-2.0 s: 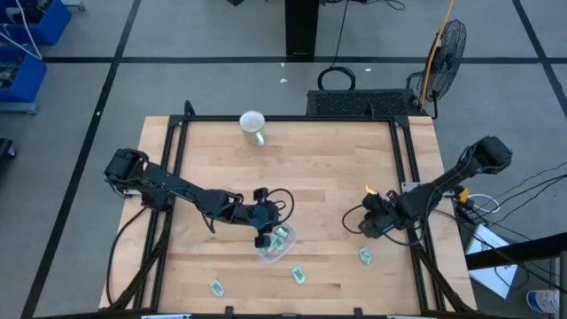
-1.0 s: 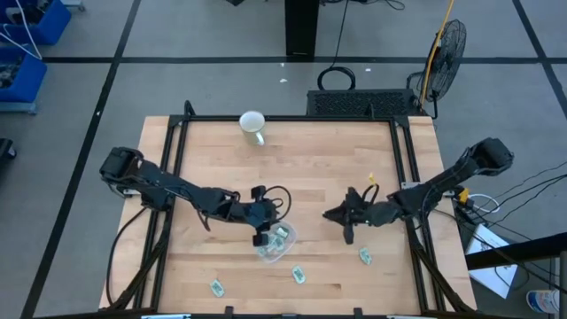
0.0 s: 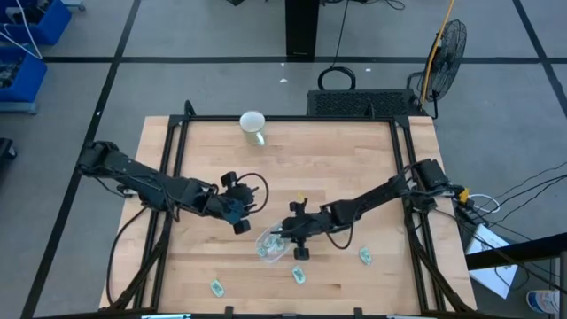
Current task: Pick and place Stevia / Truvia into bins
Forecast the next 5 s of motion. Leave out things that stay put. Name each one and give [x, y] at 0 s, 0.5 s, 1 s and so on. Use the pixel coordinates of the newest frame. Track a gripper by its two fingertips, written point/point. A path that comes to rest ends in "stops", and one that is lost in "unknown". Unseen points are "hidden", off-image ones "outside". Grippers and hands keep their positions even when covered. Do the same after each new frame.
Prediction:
green sweetener packet: [217, 288] [217, 288] [217, 288] [217, 288] [217, 288] [217, 288] [217, 289] [230, 277] [252, 257] [269, 241] [271, 243]
robot's left gripper: [254, 196]/[256, 203] [254, 197]/[256, 205] [232, 239]/[232, 247] [211, 274]/[209, 282] [215, 272]/[213, 279] [216, 280]/[214, 287] [218, 278]/[215, 285] [218, 282]/[218, 282] [248, 254]/[248, 254] [267, 240]/[267, 240] [273, 236]/[272, 240]
robot's right gripper: [281, 235]/[281, 235] [283, 241]/[283, 237] [280, 242]/[279, 236] [280, 242]/[278, 236] [278, 241]/[276, 235] [278, 241]/[276, 235] [277, 239]/[276, 233] [277, 239]/[276, 233] [287, 234]/[286, 228] [310, 235]/[310, 229] [311, 233]/[311, 227]

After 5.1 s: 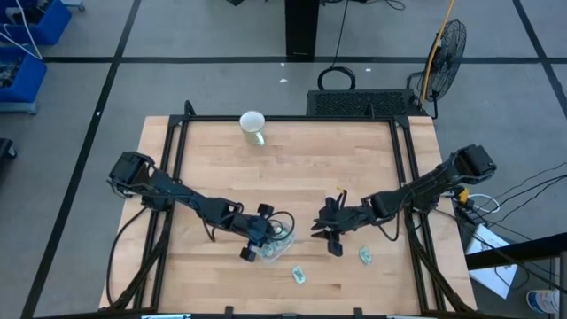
robot's left gripper: [274, 236]/[273, 241] [283, 231]/[281, 236] [281, 229]/[280, 233] [282, 229]/[280, 233] [283, 229]/[282, 233] [294, 191]/[296, 196] stops
robot's right gripper: [312, 235]/[312, 229] [325, 251]/[325, 249] [353, 244]/[353, 244] [364, 247]/[364, 247] [364, 248]/[364, 248] [363, 249]/[363, 249] [363, 248]/[363, 248] [363, 248]/[363, 248] [369, 249]/[369, 249] [367, 249]/[370, 247] [360, 251]/[363, 249]

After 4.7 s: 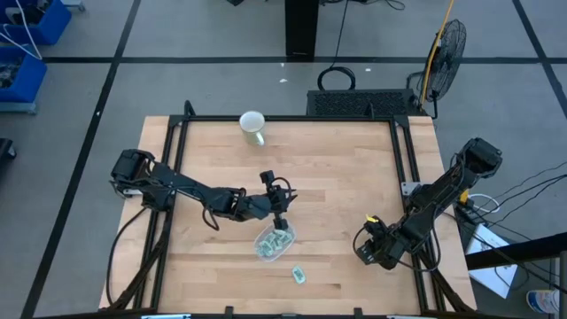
robot's right gripper: [364, 249]/[367, 247] [358, 252]/[361, 250] [359, 253]/[361, 251] [358, 254]/[360, 252] [355, 256]/[357, 254] [355, 257]/[357, 254] [356, 259]/[357, 256] [356, 265]/[356, 262] [358, 266]/[358, 260] [364, 272]/[363, 265] [368, 273]/[367, 270]

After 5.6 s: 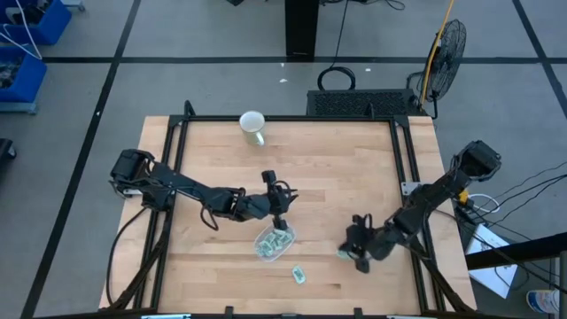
green sweetener packet: [344, 253] [295, 221] [276, 237] stops
robot's left gripper: [297, 190]/[298, 194] [262, 191]/[263, 195] [251, 216]/[252, 221] [255, 215]/[256, 219] [249, 212]/[250, 217] stops
robot's right gripper: [341, 251]/[341, 251] [294, 217]/[294, 217] [275, 234]/[275, 234] [276, 242]/[274, 235] [302, 286]/[299, 278] [297, 275]/[294, 264] [299, 271]/[297, 265] [294, 266]/[293, 263] [296, 270]/[295, 267] [294, 265]/[292, 255] [297, 263]/[296, 257]

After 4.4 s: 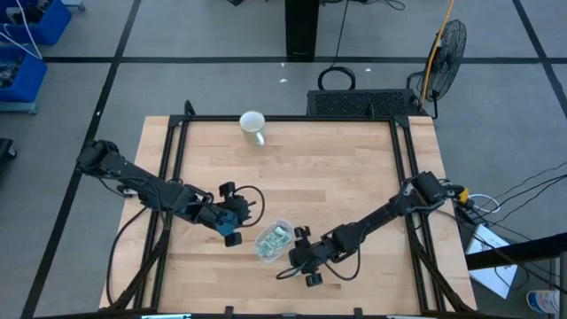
green sweetener packet: [299, 269] [299, 268] [295, 264] [290, 255] [277, 232] stops
robot's left gripper: [250, 211]/[251, 216] [250, 211]/[251, 216] [250, 211]/[251, 216] [250, 211]/[251, 216] [251, 212]/[252, 216] [245, 207]/[245, 212] [203, 174]/[205, 178] [215, 202]/[214, 206] [212, 196]/[211, 201] [217, 200]/[216, 205] [217, 203]/[216, 208]
robot's right gripper: [294, 266]/[292, 256] [298, 264]/[297, 257] [296, 261]/[295, 259] [287, 250]/[287, 250] [279, 228]/[279, 227] [284, 233]/[282, 225] [326, 207]/[326, 199] [344, 212]/[342, 205] [357, 201]/[355, 195] stops

